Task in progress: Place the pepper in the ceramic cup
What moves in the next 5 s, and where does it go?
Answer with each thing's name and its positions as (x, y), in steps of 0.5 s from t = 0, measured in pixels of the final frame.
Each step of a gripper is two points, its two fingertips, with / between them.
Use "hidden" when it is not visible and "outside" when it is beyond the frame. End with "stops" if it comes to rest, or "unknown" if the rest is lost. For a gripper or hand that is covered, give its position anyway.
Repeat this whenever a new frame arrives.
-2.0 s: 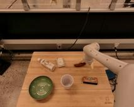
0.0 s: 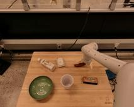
dark red pepper: (80, 65) (80, 65) (80, 65) (80, 65) (81, 65) (81, 65) (81, 65) (80, 67) (79, 68) (78, 69) (77, 71)
robot's right gripper: (90, 70)/(78, 64) (89, 69)/(78, 63) (85, 68)/(80, 65) (84, 66)/(83, 66) (84, 65)/(83, 64) (84, 64)/(83, 64) (83, 65)/(82, 65) (82, 66)/(81, 65) (80, 66)/(80, 66) (79, 68)/(78, 67) (77, 69)/(76, 68)

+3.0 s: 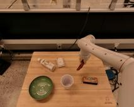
dark red pepper: (81, 65) (80, 67) (79, 68) (78, 69) (77, 71) (75, 72) (74, 73) (73, 75) (72, 76) (71, 78) (70, 79)
robot's right gripper: (83, 65)/(82, 65) (82, 66)/(81, 65) (80, 66)/(80, 66) (79, 68)/(78, 67) (77, 69)/(76, 68) (76, 70)/(75, 69) (74, 71)/(74, 71) (73, 72)/(72, 72) (72, 73)/(71, 73) (71, 74)/(70, 74) (71, 75)/(70, 75)

